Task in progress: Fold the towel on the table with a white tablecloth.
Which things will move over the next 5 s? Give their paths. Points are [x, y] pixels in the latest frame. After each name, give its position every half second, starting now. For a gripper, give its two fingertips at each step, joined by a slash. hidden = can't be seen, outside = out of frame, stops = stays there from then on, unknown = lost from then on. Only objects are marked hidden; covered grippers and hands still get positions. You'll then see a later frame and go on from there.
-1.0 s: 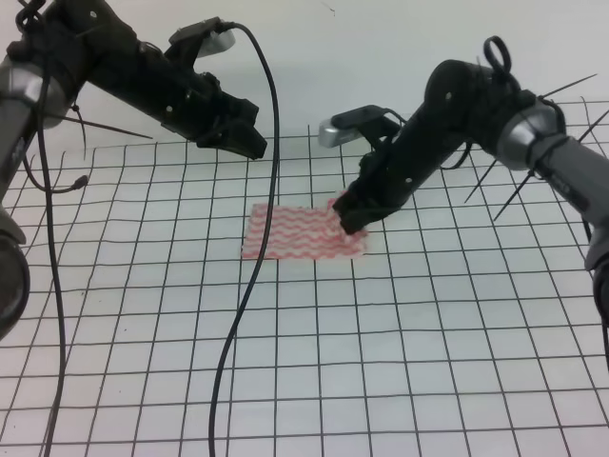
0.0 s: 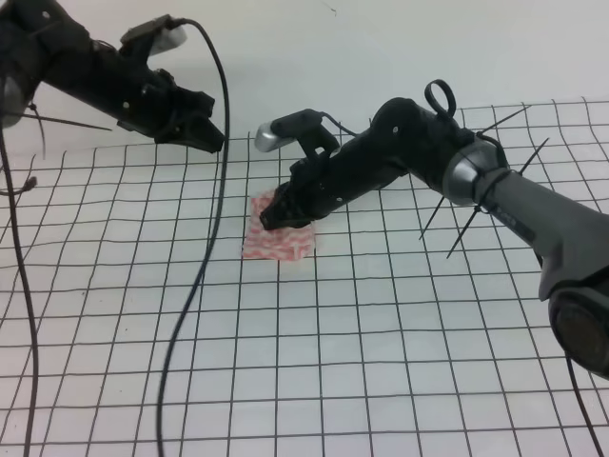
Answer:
robot's left gripper: [222, 147]/[222, 147] [215, 143]/[215, 143] [217, 141]/[217, 141] [220, 139]/[220, 139] [222, 134]/[222, 134] [199, 53]/[199, 53] [153, 23]/[153, 23] [15, 62]/[15, 62] [20, 269]/[20, 269] [51, 421]/[51, 421] outside
robot's right gripper: [271, 223]/[271, 222] [252, 220]/[271, 209] [258, 215]/[281, 201] [285, 236]/[291, 231] [283, 217]/[289, 213] [313, 108]/[317, 106] outside outside outside outside outside

